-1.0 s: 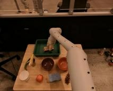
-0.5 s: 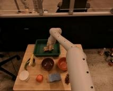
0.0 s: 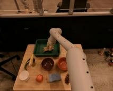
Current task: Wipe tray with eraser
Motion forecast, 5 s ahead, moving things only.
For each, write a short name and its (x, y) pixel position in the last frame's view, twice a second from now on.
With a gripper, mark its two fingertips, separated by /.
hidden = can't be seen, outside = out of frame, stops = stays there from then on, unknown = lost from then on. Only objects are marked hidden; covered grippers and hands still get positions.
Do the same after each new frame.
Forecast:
wooden eraser: (48, 49) (48, 49) (49, 50) (49, 50) (49, 50) (49, 49) (47, 49) (46, 51) (50, 52) (49, 49) (46, 50)
robot's right gripper: (48, 48)/(48, 48) (48, 49)/(48, 48) (48, 48)/(48, 48) (48, 49)/(48, 48) (48, 50)/(48, 49) (49, 48)/(49, 48) (45, 48)/(45, 47) (45, 51)/(45, 51) (49, 51)/(48, 50) (49, 49)/(49, 48) (46, 49)/(46, 48)

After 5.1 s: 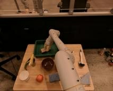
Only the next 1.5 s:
wooden eraser: (46, 50) (46, 52) (50, 51) (50, 49)
robot's right gripper: (45, 49)/(45, 48) (45, 51)/(45, 50) (50, 51)/(49, 50) (49, 49)/(49, 48)

